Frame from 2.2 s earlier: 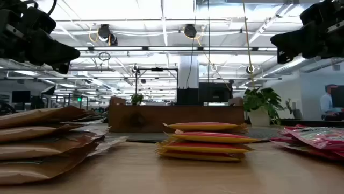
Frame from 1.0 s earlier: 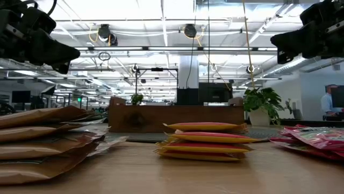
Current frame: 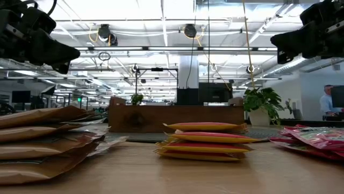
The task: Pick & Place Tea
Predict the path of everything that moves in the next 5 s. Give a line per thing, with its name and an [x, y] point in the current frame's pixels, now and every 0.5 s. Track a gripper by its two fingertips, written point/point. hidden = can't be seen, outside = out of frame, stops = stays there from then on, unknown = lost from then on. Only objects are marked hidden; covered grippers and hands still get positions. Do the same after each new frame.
robot's left gripper: [81, 60]/[79, 59] [81, 60]/[79, 59] [81, 60]/[79, 59] [81, 60]/[79, 59] [81, 60]/[79, 59] [81, 60]/[79, 59] [84, 48]/[82, 47] [88, 54]/[86, 52] [98, 46]/[96, 44] [183, 38]/[182, 36] [281, 33]/[281, 32]
robot's right gripper: [271, 45]/[271, 45] [271, 45]/[271, 45] [271, 45]/[271, 45] [271, 45]/[271, 45] [271, 45]/[271, 45] [271, 45]/[271, 45] [271, 42]/[271, 42] [271, 49]/[271, 49] [282, 39]/[282, 39] outside [330, 43]/[330, 43]

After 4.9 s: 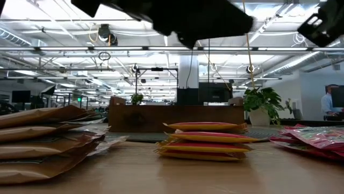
red strawberry tea packet: [321, 137] [321, 137] [321, 137] [322, 137] [323, 137] [324, 137] [324, 136] [322, 133] [316, 127] [299, 107] [242, 49]
red tea packet: [312, 142] [312, 142] [312, 142] [309, 142] [304, 142] [299, 142] [298, 142] [298, 141] [296, 138] stops
robot's left gripper: [257, 33]/[257, 33] outside [336, 124]/[336, 124] [328, 124]/[329, 124] [329, 132]/[331, 132] [326, 138]/[327, 138] [320, 144]/[320, 144] [316, 138]/[316, 138] [315, 142]/[318, 144] [285, 80]/[291, 80] [188, 57]/[185, 60]
robot's right gripper: [332, 32]/[332, 32] outside outside outside outside [337, 115]/[327, 129] [329, 120]/[321, 132] [322, 125]/[314, 134] [314, 127]/[314, 128] [304, 89]/[304, 89] [242, 41]/[242, 41]

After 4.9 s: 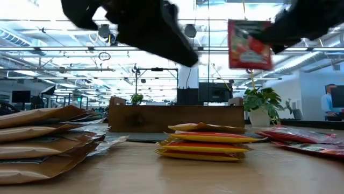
red strawberry tea packet: [250, 45] [212, 66] [214, 77] [216, 87] [215, 95] [214, 103] [213, 113] stops
robot's left gripper: [198, 64]/[195, 69] [167, 45]/[165, 44] [163, 49]/[163, 49] [163, 52]/[162, 52] [164, 54]/[163, 54] [164, 54]/[162, 54] [164, 54]/[162, 54] [159, 48]/[156, 46] [217, 88]/[214, 90] [210, 104]/[210, 104] [209, 117]/[209, 117]
robot's right gripper: [252, 35]/[252, 35] [216, 58]/[216, 58] [214, 80]/[214, 80] [222, 78]/[222, 78] [219, 88]/[219, 88] [218, 98]/[218, 98] [215, 93]/[215, 92] [213, 44]/[210, 48] [256, 46]/[250, 51] [280, 91]/[279, 92] [270, 134]/[266, 144]

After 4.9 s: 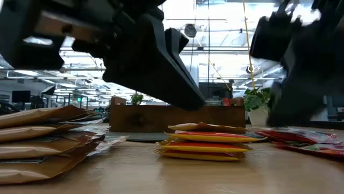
yellow and red tea packet: [207, 128] [218, 135] [227, 135] [228, 136] [229, 137] [227, 137] [224, 135] [227, 135] [240, 136] [242, 135] [243, 135]
yellow and red tea packet: [212, 137] [225, 135] [239, 134] [240, 135] [246, 137] [248, 138] [250, 140] [249, 137] [254, 129] [255, 128] [257, 129]
yellow and red tea packet: [205, 147] [205, 146] [218, 146] [219, 146] [225, 147] [226, 147] [228, 148] [230, 147] [234, 143] stops
red tea packet: [296, 135] [290, 138] [282, 137] [281, 136] [279, 136] [276, 135] [272, 135] [272, 135] [275, 137] [279, 137] [275, 137]
robot's left gripper: [208, 113]/[207, 114] [217, 139]/[216, 140] [218, 142]/[218, 143] [220, 140]/[219, 142] [224, 137]/[223, 138] [226, 134]/[226, 135] [228, 130]/[228, 130] [222, 131]/[221, 131] [219, 151]/[219, 153] [218, 153]/[218, 154] [218, 157]/[218, 157]
robot's right gripper: [273, 122]/[269, 132] [265, 123]/[259, 138] [249, 128]/[248, 141] [263, 139]/[261, 149] [267, 146]/[265, 153] [263, 148]/[262, 150] [255, 144]/[255, 145] [259, 142]/[257, 146] [256, 132]/[255, 146] [269, 136]/[270, 147] [273, 155]/[275, 164]

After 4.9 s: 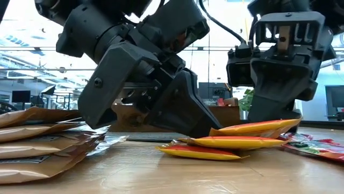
yellow and red tea packet: [243, 135] [245, 135] [252, 135] [259, 135] [240, 117] [206, 63] [180, 66] [169, 86] [173, 101] [170, 110] [170, 114]
yellow and red tea packet: [256, 129] [258, 129] [269, 129] [280, 130] [305, 141] stops
yellow and red tea packet: [235, 142] [238, 142] [252, 143] [266, 143] [289, 150] stops
yellow and red tea packet: [200, 152] [200, 152] [207, 151] [214, 151] stops
red tea packet: [275, 137] [275, 137] [273, 136] [272, 134] stops
robot's left gripper: [218, 157]/[218, 158] [223, 152]/[223, 153] [243, 159]/[243, 159] [241, 154]/[241, 155] [197, 83]/[189, 87] [148, 102]/[136, 110] [122, 84]/[104, 91] [101, 79]/[78, 88] [108, 75]/[88, 84] stops
robot's right gripper: [271, 153]/[273, 163] [278, 156]/[279, 165] [278, 157]/[277, 164] [265, 155]/[265, 155] [254, 116]/[254, 116] [217, 58]/[217, 58] [192, 71]/[192, 71] [187, 87]/[187, 87] [186, 95]/[186, 95] [178, 101]/[176, 99] [178, 70]/[174, 66]

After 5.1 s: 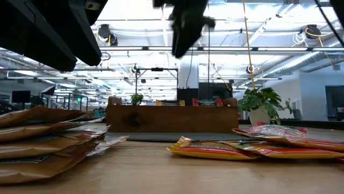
brown tea packet: [37, 117] [37, 117] [37, 117] [37, 117] [37, 117] [37, 117] [39, 118] [51, 125] [64, 131] [78, 131] [85, 126]
brown tea packet: [39, 131] [39, 131] [39, 131] [39, 131] [39, 131] [39, 131] [42, 132] [61, 136] [79, 140] [94, 140] [95, 137]
brown tea packet: [43, 147] [43, 147] [43, 147] [43, 147] [43, 147] [43, 147] [47, 147] [66, 152] [86, 156] [100, 157] [100, 157]
brown tea packet: [46, 163] [46, 163] [46, 163] [46, 163] [46, 163] [46, 163] [46, 162] [50, 158] [54, 153] [61, 148] [67, 146]
robot's left gripper: [111, 76]/[91, 84] [137, 80]/[129, 85] [1, 80]/outside outside outside outside outside [44, 123]/[12, 138] [51, 156]/[21, 175] [60, 154]/[35, 172] [65, 151]/[42, 169]
robot's right gripper: [178, 55]/[176, 53] [195, 16]/[194, 17] [186, 51]/[186, 51] [86, 48]/[86, 50] [68, 63]/[68, 81] [71, 75]/[74, 91] [97, 109]/[98, 119] [107, 107]/[106, 124] [102, 100]/[104, 119] [123, 130]/[127, 143] [129, 142]/[129, 142]

